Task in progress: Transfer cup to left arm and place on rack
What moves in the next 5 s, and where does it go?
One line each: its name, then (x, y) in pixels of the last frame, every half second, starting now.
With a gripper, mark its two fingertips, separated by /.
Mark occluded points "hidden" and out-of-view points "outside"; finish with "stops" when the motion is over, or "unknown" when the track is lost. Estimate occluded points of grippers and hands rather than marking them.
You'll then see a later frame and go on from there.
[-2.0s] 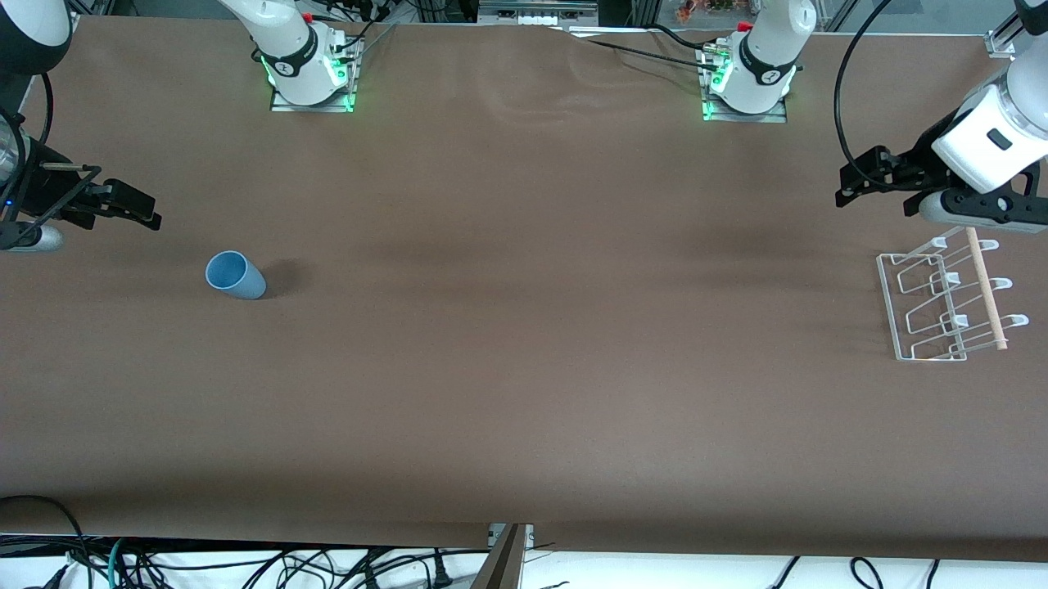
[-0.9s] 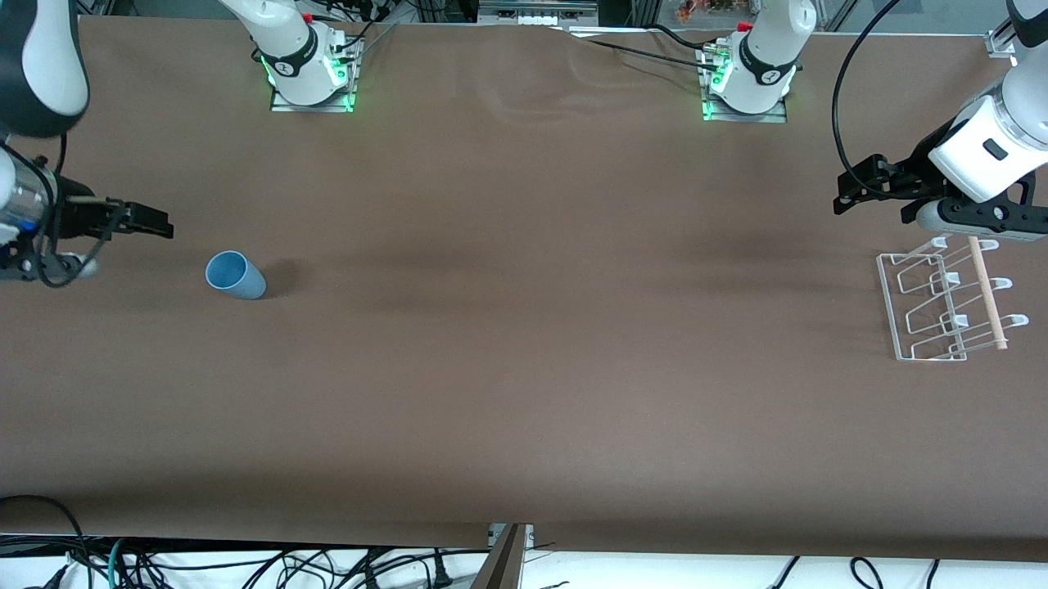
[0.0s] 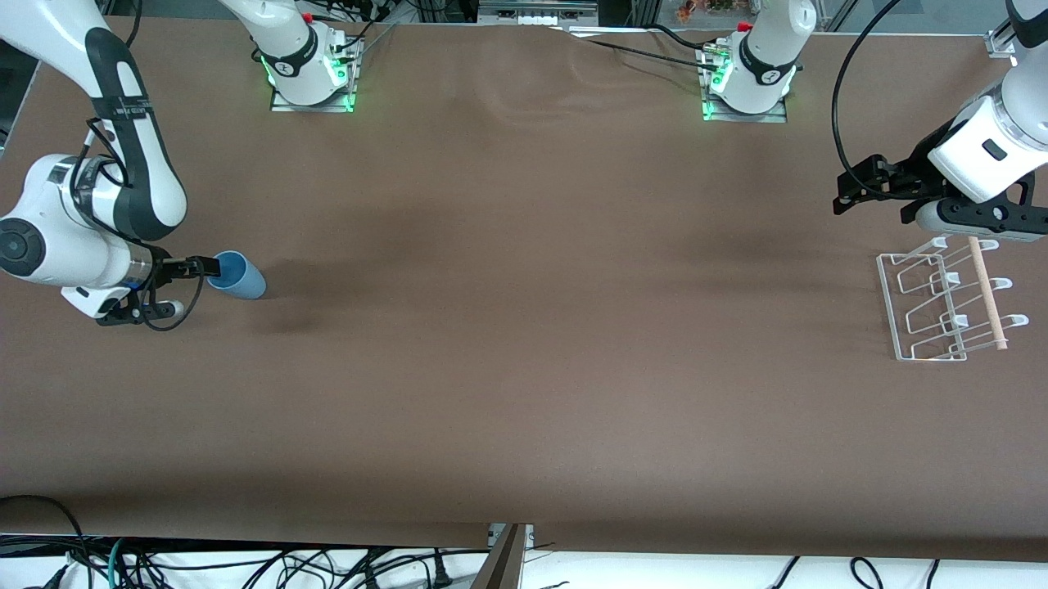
blue cup: (236, 275) (236, 275) (266, 280) (297, 284) (344, 281) (475, 238) (587, 200) (611, 185) (635, 170) stops
robot's left gripper: (836, 208)/(898, 216) (836, 208)/(898, 216) (836, 208)/(898, 216) (836, 209)/(898, 217) (836, 209)/(898, 217) (817, 220)/(876, 229) (790, 211)/(843, 232) (751, 161)/(778, 218) (696, 134)/(699, 201) (629, 157)/(634, 219) (620, 164)/(625, 213)
robot's right gripper: (169, 278)/(214, 272) (177, 281)/(219, 275) (210, 280)/(217, 279) (219, 278)/(222, 278) (328, 283)/(331, 284) (464, 252)/(466, 254) (585, 179)/(588, 181) (617, 156)/(620, 158) stops

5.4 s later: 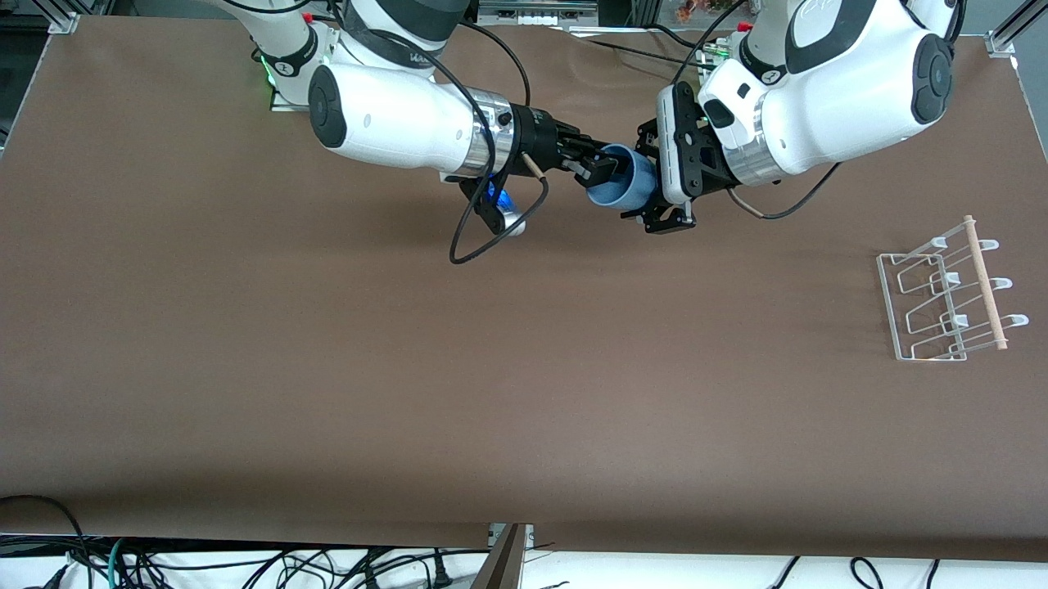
blue cup: (626, 177) (631, 174) (683, 190) hidden hidden hidden hidden hidden hidden (997, 260) (994, 262)
robot's left gripper: (619, 166)/(623, 215) (628, 161)/(631, 210) (687, 169)/(698, 214) (764, 204)/(785, 241) (842, 215)/(870, 247) (941, 220)/(979, 248) (962, 225)/(1000, 252) (968, 244)/(1001, 276) (983, 237)/(1016, 270) (977, 245)/(1003, 279) (991, 246)/(1018, 279)
robot's right gripper: (611, 154)/(624, 165) (488, 176)/(521, 215) (313, 233)/(339, 269) (233, 231)/(269, 265) (188, 215)/(237, 236) (96, 194)/(157, 200) (89, 195)/(153, 199) (95, 207)/(159, 210) (104, 213)/(171, 212) (111, 212)/(180, 209) (124, 202)/(187, 200)

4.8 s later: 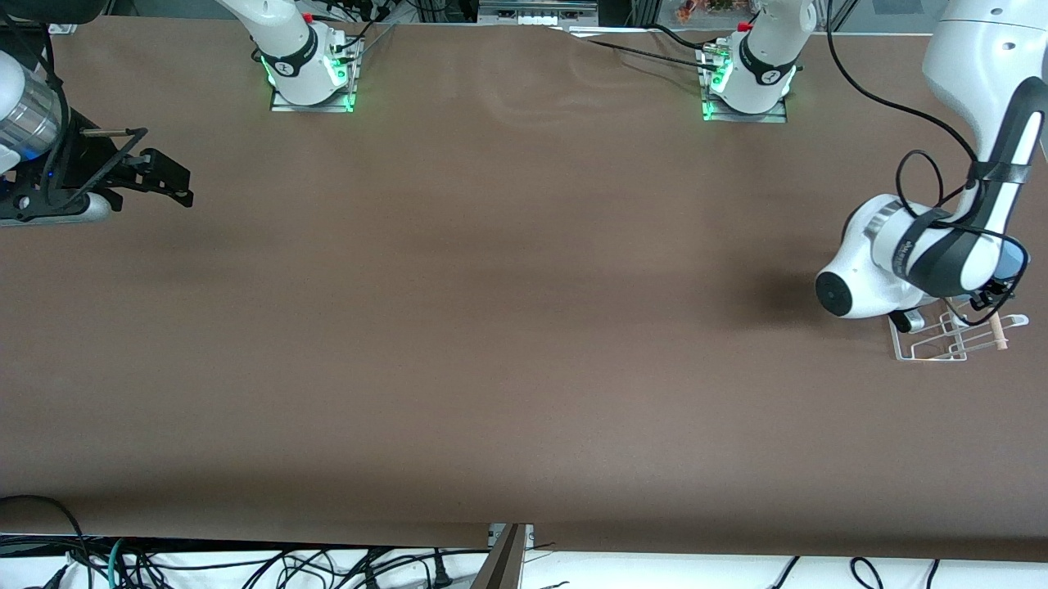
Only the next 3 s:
blue cup: (994, 262) hidden hidden hidden (925, 290) stops
robot's left gripper: (989, 245)/(1017, 279) (992, 245)/(1019, 279) (986, 245)/(1019, 287) (970, 236)/(1004, 279) (916, 206)/(966, 243) (889, 205)/(952, 237) (854, 238)/(921, 252)

